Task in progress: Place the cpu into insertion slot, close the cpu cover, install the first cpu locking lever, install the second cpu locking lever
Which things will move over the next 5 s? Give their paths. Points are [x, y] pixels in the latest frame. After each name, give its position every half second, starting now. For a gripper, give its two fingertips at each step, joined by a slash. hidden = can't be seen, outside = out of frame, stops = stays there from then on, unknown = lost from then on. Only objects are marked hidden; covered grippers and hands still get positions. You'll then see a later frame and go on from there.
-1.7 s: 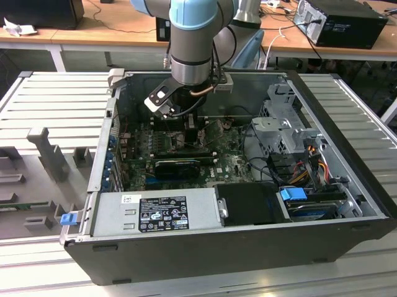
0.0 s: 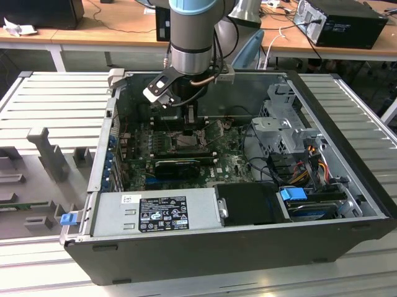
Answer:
gripper: [188, 137]/[188, 137] [190, 137]/[190, 137] [191, 135]/[191, 135] [191, 133]/[191, 133] [191, 132]/[191, 131] [191, 131]/[191, 130] [191, 130]/[191, 129] [191, 128]/[191, 128] [191, 127]/[191, 127] [191, 126]/[191, 125] [203, 125]/[203, 125]

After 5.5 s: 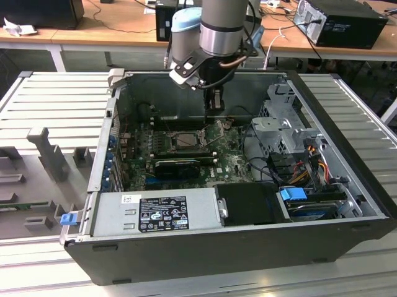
gripper: [209, 125]/[209, 125] [212, 125]/[212, 125] [226, 126]/[226, 126] [231, 129]/[231, 129] [229, 130]/[229, 130] [226, 130]/[226, 130] [224, 130]/[224, 130] [221, 131]/[221, 130] [220, 131]/[220, 130] stops

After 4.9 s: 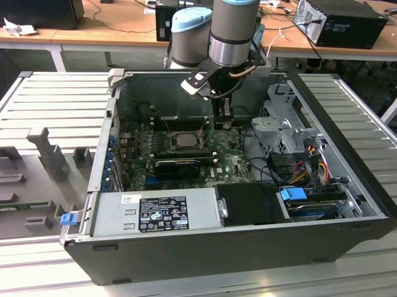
metal cpu socket cover: [207, 129] [206, 129] [205, 129] [204, 129] [203, 129] [202, 129] [200, 129] [192, 136] [187, 140] stops
gripper: [217, 131]/[217, 131] [216, 131]/[216, 131] [214, 131]/[214, 131] [213, 131]/[213, 131] [211, 131]/[211, 131] [209, 131]/[209, 131] [208, 131]/[208, 131] [205, 131]/[205, 131] [203, 131]/[203, 131] [201, 131]/[201, 131] [199, 132]/[199, 132]

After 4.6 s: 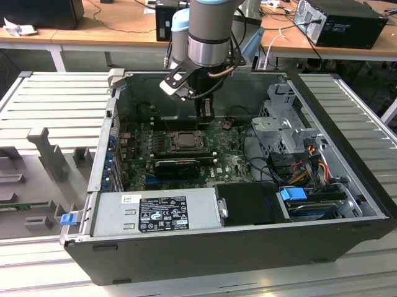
gripper: [201, 131]/[201, 131] [198, 132]/[198, 132] [194, 133]/[194, 133] [191, 133]/[191, 133] [188, 133]/[188, 133] [186, 133]/[186, 133] [186, 133]/[186, 133] [186, 131]/[186, 131] [186, 126]/[186, 126] [186, 121]/[186, 121] [186, 115]/[186, 115]

